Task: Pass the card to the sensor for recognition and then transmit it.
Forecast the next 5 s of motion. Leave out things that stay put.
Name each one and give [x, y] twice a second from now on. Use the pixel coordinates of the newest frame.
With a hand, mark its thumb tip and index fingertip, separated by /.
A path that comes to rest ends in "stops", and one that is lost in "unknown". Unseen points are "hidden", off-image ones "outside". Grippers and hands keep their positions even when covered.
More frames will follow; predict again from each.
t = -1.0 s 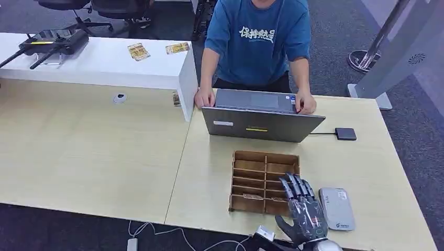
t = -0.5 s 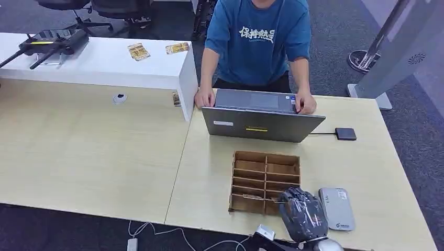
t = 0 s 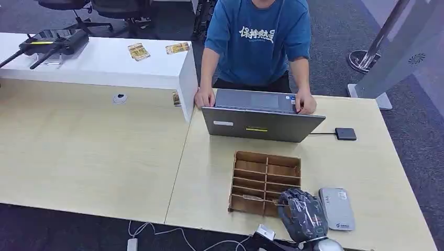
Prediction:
yellow printed card: [284, 206] [285, 205] [287, 205] [292, 202] [331, 173] [345, 144] [346, 137] [334, 77] [325, 73] [316, 67] [211, 52]
robot hand: [281, 207]/[280, 202] [282, 205]/[283, 201] [283, 203]/[286, 201] [289, 201]/[292, 198] [331, 173]/[336, 169] [346, 143]/[352, 138] [348, 136]/[354, 131] [332, 72]/[339, 67] [321, 69]/[327, 63] [311, 68]/[319, 56] [304, 88]/[337, 37]
human hand on the right: [298, 110]/[301, 113] [298, 110]/[301, 113] [298, 110]/[301, 113] [298, 108]/[300, 112] [301, 86]/[302, 91] [308, 74]/[313, 83] [312, 76]/[318, 89] [323, 78]/[336, 87] [315, 73]/[328, 80] [308, 68]/[320, 74] [219, 49]/[220, 57]

